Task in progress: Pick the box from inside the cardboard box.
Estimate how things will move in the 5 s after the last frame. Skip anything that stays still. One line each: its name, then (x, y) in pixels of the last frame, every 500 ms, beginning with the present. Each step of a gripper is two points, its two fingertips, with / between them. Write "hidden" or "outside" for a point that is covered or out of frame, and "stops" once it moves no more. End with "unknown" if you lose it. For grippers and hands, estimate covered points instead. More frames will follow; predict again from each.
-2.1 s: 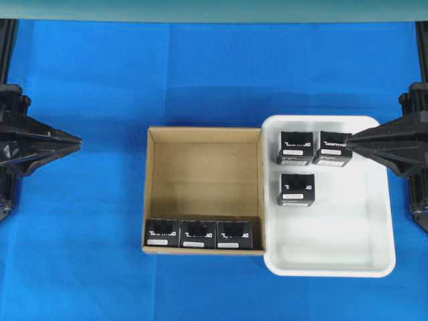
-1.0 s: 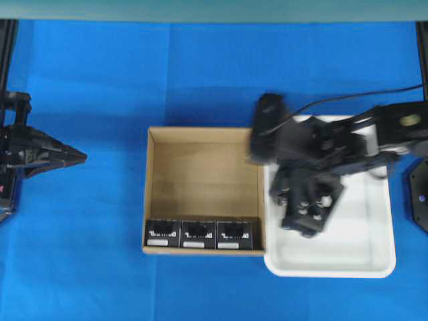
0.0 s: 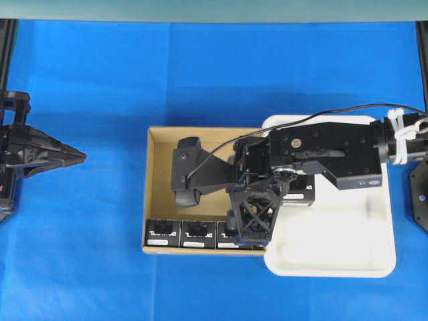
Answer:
small black box with white label: (234, 235) (234, 235) (234, 235) (234, 235) (234, 235) (233, 214) (233, 189) (235, 180) (238, 174) stops
robot's right gripper: (234, 227)/(233, 192) (227, 231)/(226, 188) (230, 247)/(229, 206) (229, 251)/(229, 211) (230, 245)/(231, 206) (230, 221)/(234, 182) (231, 194)/(237, 157) (235, 185)/(242, 149) (234, 182)/(243, 146) (227, 181)/(236, 144) (239, 170)/(242, 124)

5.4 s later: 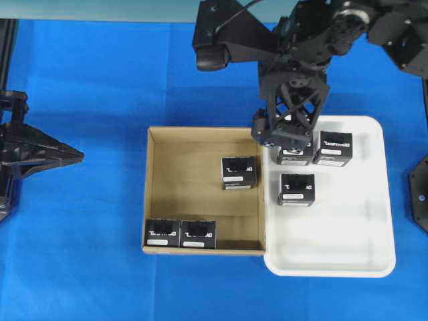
small black box with white label: (239, 173) (239, 173) (239, 173) (239, 173) (239, 173) (239, 173) (239, 173) (239, 173) (237, 170) (258, 150) (307, 138)
robot's right gripper: (256, 147)/(259, 95) (267, 143)/(268, 86) (259, 150)/(260, 95) (235, 187)/(230, 139) (232, 191)/(227, 147) (234, 188)/(229, 146) (236, 192)/(232, 150) (235, 196)/(231, 156) (232, 189)/(230, 163) (242, 167)/(242, 137) (310, 155)/(310, 122)

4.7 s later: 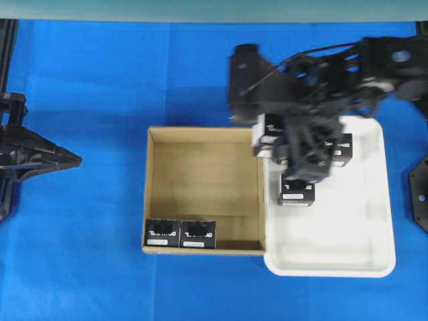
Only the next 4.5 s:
small black box with white label: (276, 136) (333, 140) (362, 167) (352, 193) (337, 195) (335, 191) stops
robot's right gripper: (273, 158)/(273, 125) (329, 159)/(330, 126) (358, 185)/(357, 155) (349, 209)/(347, 182) (334, 212)/(332, 185) (329, 208)/(327, 182) (328, 209)/(327, 180) (327, 207)/(327, 165) (341, 190)/(344, 145) (351, 187)/(354, 142)

